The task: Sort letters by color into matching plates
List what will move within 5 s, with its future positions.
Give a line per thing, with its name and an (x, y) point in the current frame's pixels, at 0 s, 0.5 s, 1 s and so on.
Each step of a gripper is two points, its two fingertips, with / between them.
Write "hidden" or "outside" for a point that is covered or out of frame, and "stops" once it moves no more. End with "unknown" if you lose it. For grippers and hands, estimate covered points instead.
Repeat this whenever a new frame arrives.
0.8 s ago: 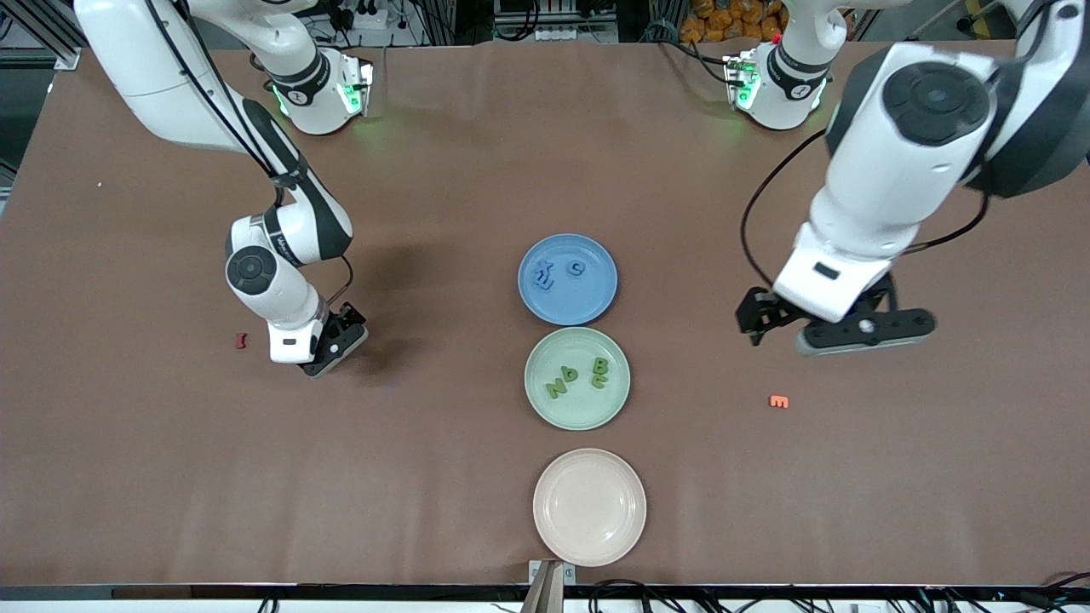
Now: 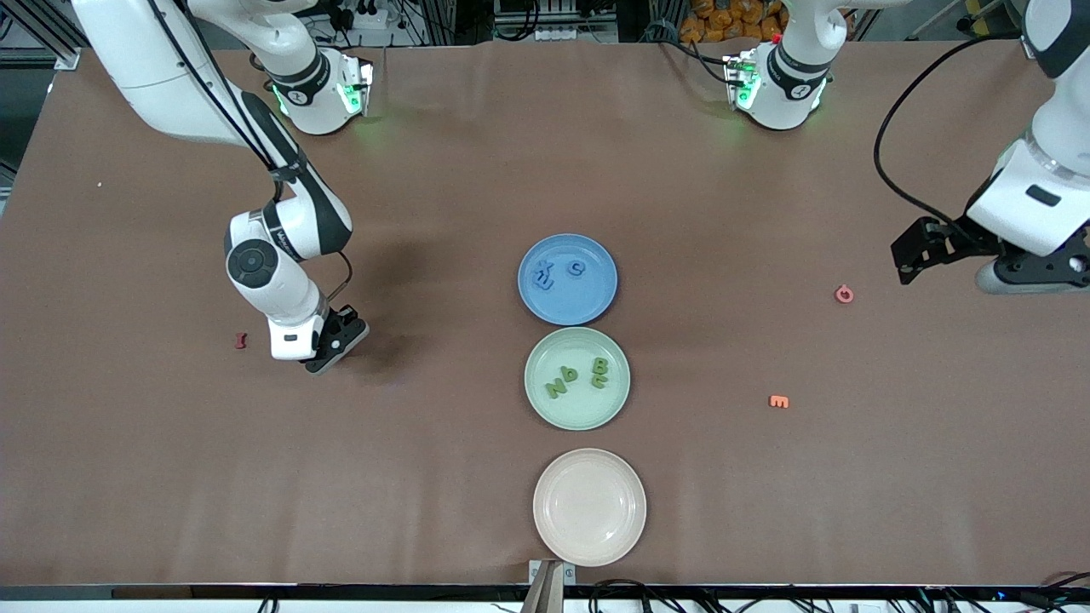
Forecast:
robot's left gripper: (904, 281)/(984, 278) (922, 263)/(1004, 258) (906, 257)/(984, 256) (898, 245)/(976, 247) (905, 245)/(983, 246) (916, 249)/(993, 248) (925, 252)/(1002, 249) (932, 253)/(1009, 249) stops
robot's right gripper: (337, 355)/(347, 346) (337, 355)/(347, 346) (345, 356)/(356, 349) (415, 339)/(427, 333) (506, 297)/(517, 292) (547, 287)/(560, 281) (531, 296)/(570, 277) (400, 365)/(445, 345) (240, 407)/(291, 393) (135, 377)/(194, 370) (63, 296)/(130, 293)

